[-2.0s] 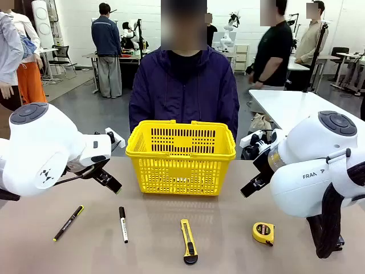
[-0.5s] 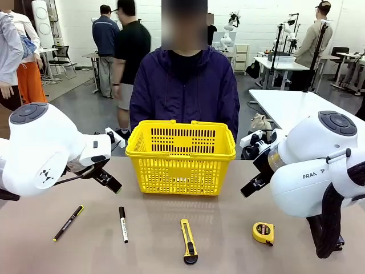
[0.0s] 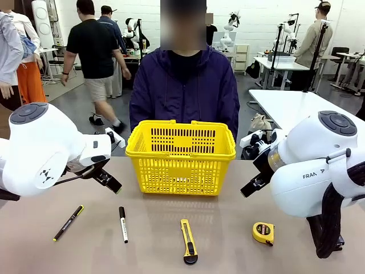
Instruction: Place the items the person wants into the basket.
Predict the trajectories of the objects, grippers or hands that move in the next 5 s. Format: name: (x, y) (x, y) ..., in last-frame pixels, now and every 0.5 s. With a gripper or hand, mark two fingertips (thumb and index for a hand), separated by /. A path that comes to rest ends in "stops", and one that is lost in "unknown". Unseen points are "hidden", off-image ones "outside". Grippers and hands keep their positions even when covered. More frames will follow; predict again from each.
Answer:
robot's left gripper: (118, 191)/(100, 178) (118, 182)/(100, 168) (96, 150)/(78, 129) (81, 128)/(61, 103) (83, 128)/(63, 104) (52, 109)/(42, 105) outside outside outside stops
robot's right gripper: (262, 180)/(243, 193) (263, 171)/(244, 185) (298, 142)/(275, 159) (318, 116)/(292, 136) (318, 117)/(292, 135) (341, 115)/(329, 115) outside outside stops

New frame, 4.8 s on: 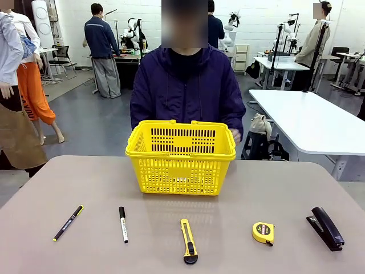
hand on the right: (231, 138)/(236, 144) (240, 154)/(247, 164) (249, 169)/(258, 184) (250, 172)/(260, 188) (249, 172)/(261, 188) (251, 173)/(263, 189) (253, 174)/(264, 191) (254, 174)/(264, 191) (253, 173)/(262, 190) (253, 172)/(262, 188) (252, 170)/(261, 186)
robot's right gripper: outside outside outside outside outside (318, 175)/(286, 182) (310, 190)/(276, 194) (309, 190)/(275, 194) (308, 190)/(274, 194) (297, 212)/(261, 207) (276, 224)/(244, 217)

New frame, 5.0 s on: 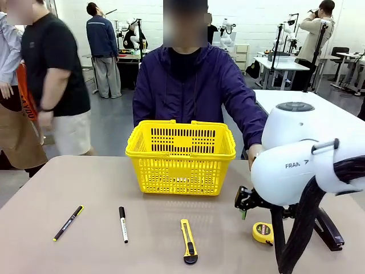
yellow tape measure: (263, 233) (263, 233) (263, 233) (263, 233) (263, 233) (265, 229) (268, 219) (271, 209) (271, 157) (265, 134) (263, 136)
hand on the right: (252, 170)/(261, 186) (248, 168)/(254, 173) outside outside outside outside outside outside outside outside outside
robot's right gripper: (276, 224)/(244, 217) (281, 233)/(249, 225) (281, 233)/(249, 225) (281, 233)/(249, 225) (282, 238)/(250, 231) (267, 239)/(259, 237) (267, 238)/(260, 237) (281, 215)/(259, 213) (283, 157)/(258, 155) (277, 141)/(252, 139) (278, 143)/(253, 141)

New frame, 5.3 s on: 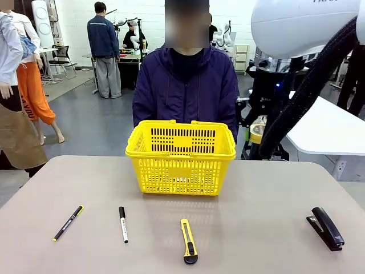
yellow tape measure: (261, 134) (193, 135) (191, 143) (191, 143) (192, 147) (193, 165) (192, 170) (192, 181) stops
robot's right gripper: (269, 138)/(245, 137) (202, 137)/(184, 136) (197, 147)/(181, 147) (197, 147)/(181, 147) (198, 152)/(182, 152) (200, 168)/(184, 168) (201, 166)/(181, 166) (202, 165)/(179, 165) (205, 163)/(181, 164) (224, 123)/(196, 121) (260, 129)/(229, 127)

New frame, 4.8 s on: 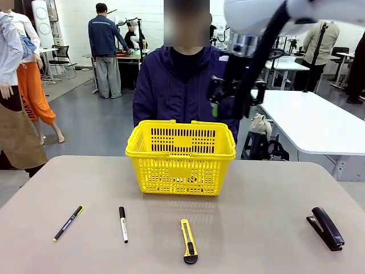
robot's right gripper: (246, 118)/(216, 116) (271, 148)/(239, 147) (272, 153)/(240, 152) (271, 152)/(240, 152) (271, 152)/(240, 152) (271, 152)/(240, 152) (273, 150)/(242, 149) (317, 122)/(303, 115) outside outside outside

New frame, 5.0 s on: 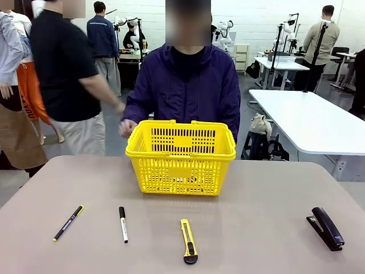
hand on the left: (132, 132)/(125, 136) (118, 146)/(109, 155) (104, 161)/(93, 173) (93, 172)/(80, 187) (92, 171)/(79, 186) (92, 169)/(79, 184) (97, 168)/(83, 182) (100, 166)/(86, 181) (102, 166)/(89, 180) stops
robot's left gripper: outside outside outside outside outside outside outside (8, 178)/outside (8, 178)/outside (8, 178)/outside (38, 174)/(13, 159)

